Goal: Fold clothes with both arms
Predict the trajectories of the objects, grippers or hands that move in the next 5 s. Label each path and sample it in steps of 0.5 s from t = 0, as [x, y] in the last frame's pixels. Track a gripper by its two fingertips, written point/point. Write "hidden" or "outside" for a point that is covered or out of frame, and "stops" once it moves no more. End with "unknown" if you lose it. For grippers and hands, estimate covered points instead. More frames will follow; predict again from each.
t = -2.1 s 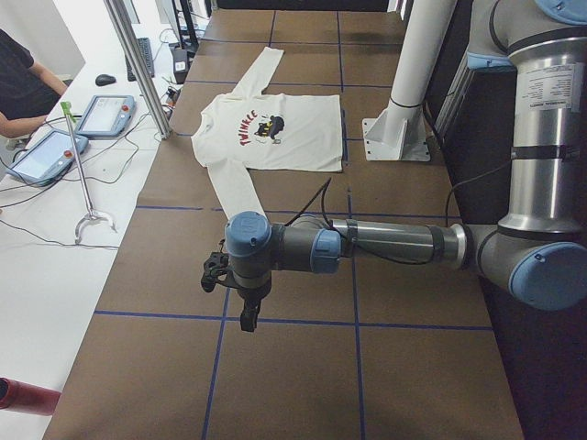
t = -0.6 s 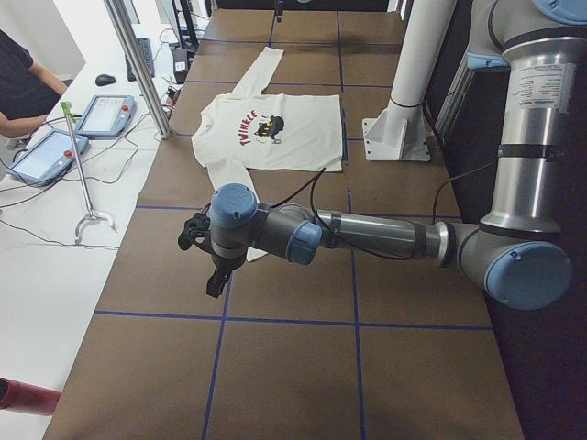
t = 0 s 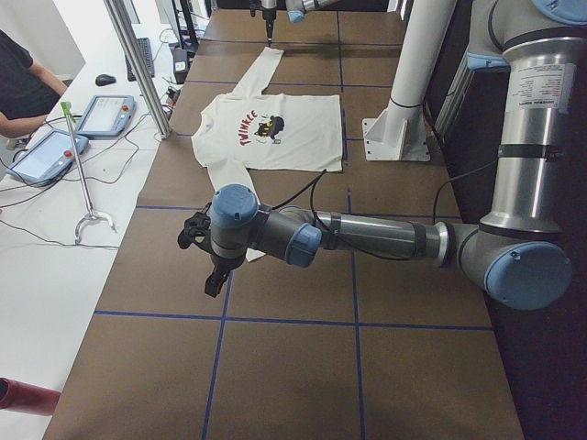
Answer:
robot's right gripper: [270, 43]/[270, 36] [275, 51]/[274, 44] [277, 55]/[276, 48] [276, 55]/[275, 50] [273, 51]/[273, 50] [267, 49]/[267, 48] [251, 55]/[251, 55] [251, 72]/[251, 72] [271, 95]/[271, 95] [275, 115]/[275, 115] [282, 146]/[280, 145]

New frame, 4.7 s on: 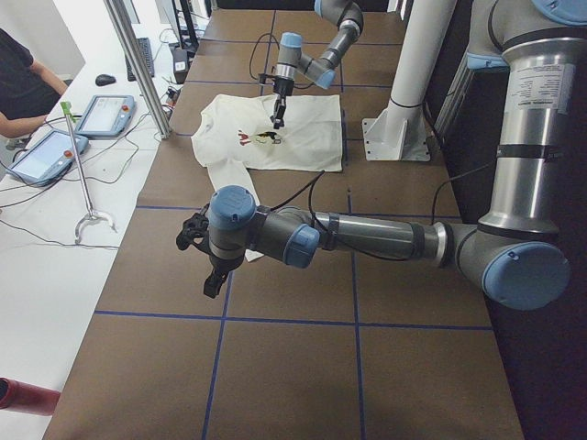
robot's left gripper: [216, 291]/[233, 262] [213, 291]/[231, 262] [218, 270]/[228, 242] [240, 251]/[239, 226] [261, 253]/[256, 230] [265, 261]/[259, 240] [263, 260]/[259, 242] [262, 259]/[259, 244] [263, 257]/[260, 245] [262, 250]/[261, 248] [258, 231]/[258, 230]
robot's right gripper: [276, 131]/[276, 130] [282, 148]/[280, 145] [266, 129]/[266, 121] [256, 90]/[256, 80] [256, 65]/[256, 56] [258, 60]/[258, 52] [259, 60]/[258, 52] [258, 60]/[258, 52] [259, 60]/[258, 52] [259, 60]/[259, 52] [263, 56]/[263, 48]

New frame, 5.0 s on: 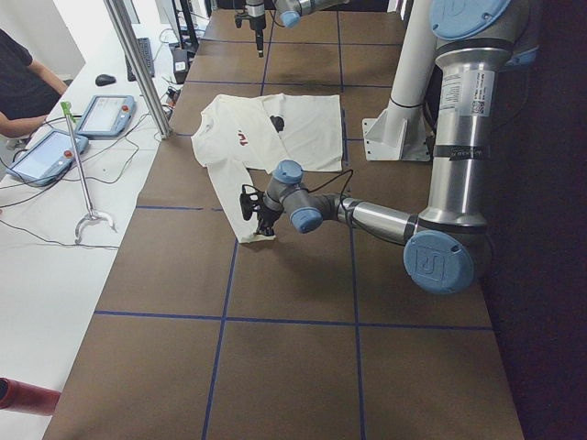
cream long-sleeve printed shirt: [262, 142] [263, 139] [264, 135] [266, 132] stops
robot's left gripper: [259, 232]/[259, 232] [244, 179]/[244, 179] [246, 109]/[246, 108] [260, 72]/[260, 72] [264, 81]/[264, 81] [279, 85]/[278, 85] [288, 89]/[287, 79] [285, 97]/[283, 80] [280, 115]/[281, 98] [289, 139]/[291, 122] [291, 142]/[294, 125]
robot's right gripper: [262, 57]/[262, 48] [275, 41]/[276, 33] [283, 34]/[285, 26] [284, 34]/[286, 26] [284, 34]/[286, 26] [284, 35]/[286, 27] [283, 35]/[285, 27] [282, 39]/[285, 32] [286, 56]/[289, 49] [307, 82]/[310, 75] [330, 99]/[332, 90]

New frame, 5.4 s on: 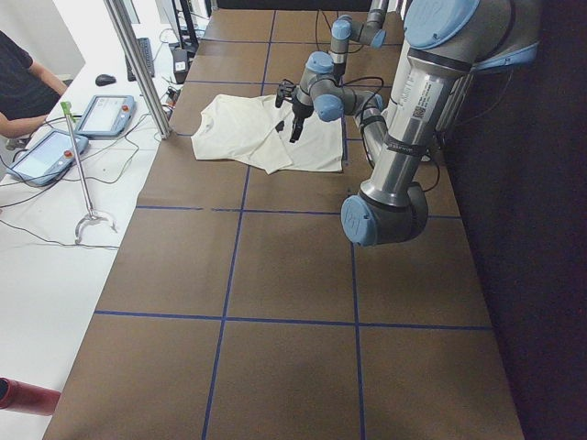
cream long-sleeve printed shirt: [267, 131] [267, 131] [267, 131] [268, 131] [268, 131] [269, 130] [269, 130] [270, 130] [271, 130] [277, 131] [289, 132]
robot's left gripper: [292, 142]/[295, 125] [291, 142]/[294, 125] [291, 142]/[294, 125] [298, 148]/[299, 131] [332, 157]/[327, 142] [339, 171]/[334, 159] [340, 172]/[336, 162] [343, 173]/[339, 165] [342, 169]/[341, 167] [342, 161]/[342, 160] [356, 151]/[355, 150]
robot's right gripper: [333, 100]/[336, 91] [334, 101]/[336, 94] [336, 99]/[336, 98] [336, 96]/[336, 96] [335, 93]/[335, 93] [335, 93]/[335, 92] [334, 92]/[334, 91] [333, 90]/[333, 90] [333, 89]/[333, 89] [332, 87]/[332, 87] [341, 79]/[341, 79]

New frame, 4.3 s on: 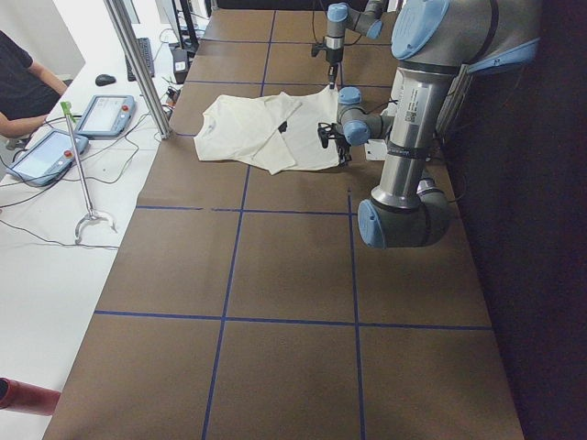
cream long-sleeve printed shirt: [271, 130] [284, 131] [297, 132] [298, 133] [289, 134] [280, 135] [273, 136] stops
robot's left gripper: [342, 165]/[342, 164] [345, 156]/[344, 155] [375, 144]/[374, 143] [373, 139]/[372, 137] [344, 133]/[344, 132] [307, 131]/[307, 130] [265, 152]/[264, 151] [252, 166]/[252, 165] [249, 165]/[249, 164] [246, 166]/[246, 164] [244, 169]/[241, 153]
robot's right gripper: [332, 89]/[332, 89] [335, 82]/[335, 82] [351, 77]/[351, 77] [349, 76]/[349, 76] [321, 72]/[321, 72] [284, 70]/[284, 70] [256, 81]/[256, 81] [247, 88]/[247, 88] [245, 91]/[245, 91] [246, 94]/[247, 93] [246, 92]/[253, 88]

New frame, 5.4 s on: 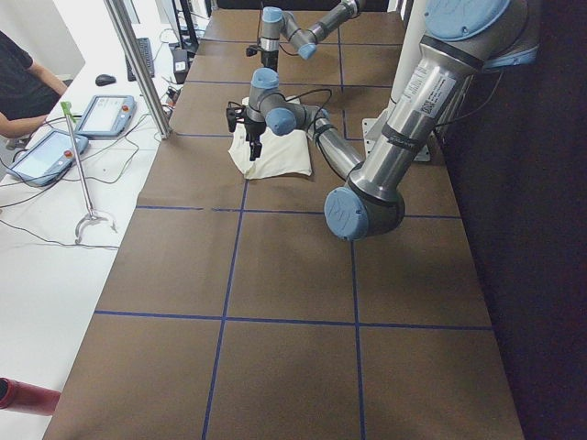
cream long-sleeve printed shirt: [271, 138] [271, 138] [271, 138] [271, 138] [271, 138] [271, 138] [282, 132] [297, 125] [305, 122] stops
robot's left gripper: [252, 161]/[248, 143] [256, 158]/[252, 140] [256, 158]/[253, 140] [257, 157]/[253, 139] [258, 157]/[254, 139] [258, 157]/[254, 140] [258, 156]/[254, 138] [262, 154]/[259, 136] [290, 154]/[284, 137] [315, 156]/[307, 143] [313, 160]/[306, 149]
robot's right gripper: [263, 92]/[270, 88] [284, 103]/[290, 96] [289, 102]/[294, 95] [293, 103]/[297, 96] [294, 103]/[297, 98] [296, 100]/[297, 99] [326, 91]/[326, 91] [359, 92]/[359, 91] [341, 85]/[344, 80] [320, 74]/[326, 71] [317, 75]/[323, 72]

